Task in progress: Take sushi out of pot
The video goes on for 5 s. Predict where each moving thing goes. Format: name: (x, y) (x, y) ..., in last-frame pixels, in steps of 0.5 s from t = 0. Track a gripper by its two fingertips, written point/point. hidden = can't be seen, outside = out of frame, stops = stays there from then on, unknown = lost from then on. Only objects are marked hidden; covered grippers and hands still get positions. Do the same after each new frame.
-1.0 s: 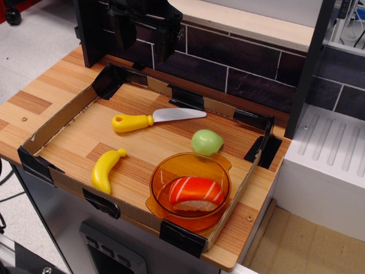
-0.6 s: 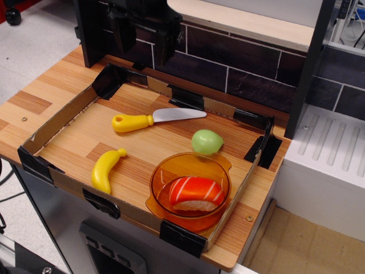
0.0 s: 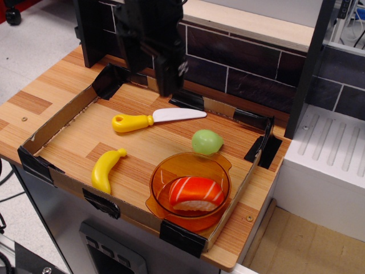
salmon sushi toy: (196, 194) (196, 194) (196, 194) (196, 194) (196, 193) (197, 188) (198, 176) (184, 124) (163, 108) (152, 121) (151, 136)
black robot gripper: (137, 72)/(169, 95) (153, 112)/(177, 142) (171, 147)/(190, 182) (174, 161)/(194, 198) (178, 176)/(198, 214) (182, 177)/(197, 203) (182, 168)/(196, 187) (167, 115)/(181, 132) (147, 99)/(160, 115) (136, 113)/(150, 129) (137, 128)/(150, 144)

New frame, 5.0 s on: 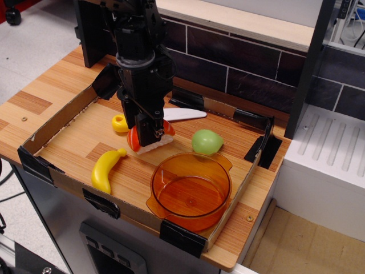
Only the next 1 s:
salmon sushi toy: (151, 136) (145, 144) (145, 144)
black robot gripper: (137, 128)/(150, 144) (131, 113)/(154, 139) (121, 49)/(149, 74)

